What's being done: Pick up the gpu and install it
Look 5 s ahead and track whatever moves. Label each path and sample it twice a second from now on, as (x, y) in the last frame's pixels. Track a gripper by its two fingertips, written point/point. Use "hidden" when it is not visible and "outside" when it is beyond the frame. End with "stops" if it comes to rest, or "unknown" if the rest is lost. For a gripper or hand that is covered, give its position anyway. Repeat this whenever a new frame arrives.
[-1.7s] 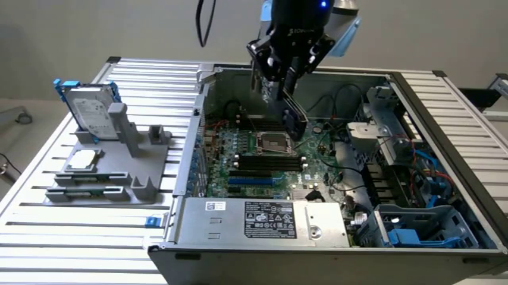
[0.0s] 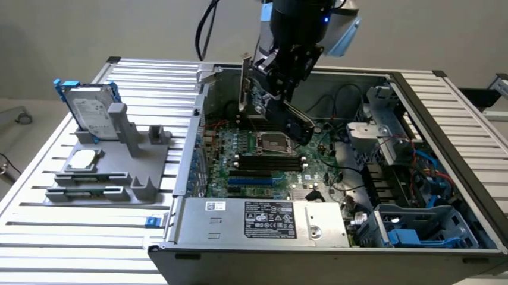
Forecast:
graphics card: (277, 114) (277, 116) (276, 117) (276, 119) (275, 121) (274, 123) (274, 125) (273, 128) (273, 132) (272, 136) (271, 140)
gripper: (282, 104)/(276, 108) (281, 106)/(276, 110) (281, 108)/(276, 113) (280, 110)/(276, 115) (279, 112)/(276, 117) (278, 114)/(276, 120) (278, 116)/(276, 122) (277, 119)/(276, 125) (276, 122)/(276, 128) (275, 125)/(275, 131) (274, 130)/(275, 136)

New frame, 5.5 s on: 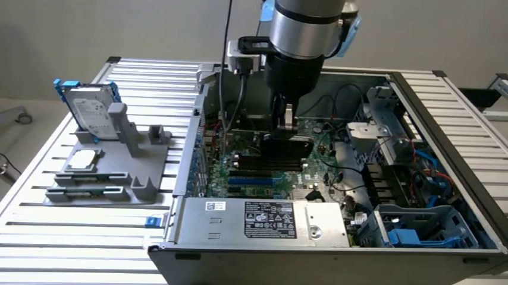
graphics card: (271, 145) (268, 149) (265, 153) (263, 157) (261, 160) (259, 161) (257, 163) stops
gripper: (274, 137)/(274, 144) (271, 143)/(272, 150) (268, 148)/(269, 156) (265, 151)/(265, 158) (264, 152)/(264, 160) (262, 155)/(262, 162) (260, 156)/(260, 163) stops

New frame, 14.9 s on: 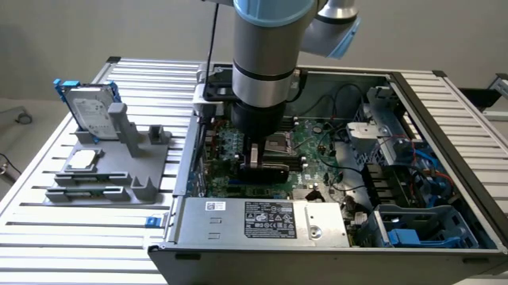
gripper: (250, 164)/(250, 172) (250, 164)/(250, 172) (250, 164)/(250, 171) (249, 164)/(250, 172) (249, 164)/(250, 172) (249, 160)/(250, 171) (250, 150)/(250, 169) (250, 142)/(251, 161) (250, 140)/(251, 160) (250, 141)/(251, 160) (250, 146)/(250, 155)

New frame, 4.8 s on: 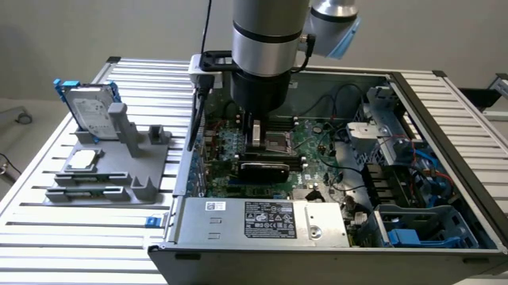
gripper: (250, 145)/(250, 157) (250, 149)/(250, 152) (250, 151)/(250, 151) (249, 150)/(249, 151) (248, 152)/(248, 152) (248, 155)/(248, 156) (248, 157)/(248, 158) stops

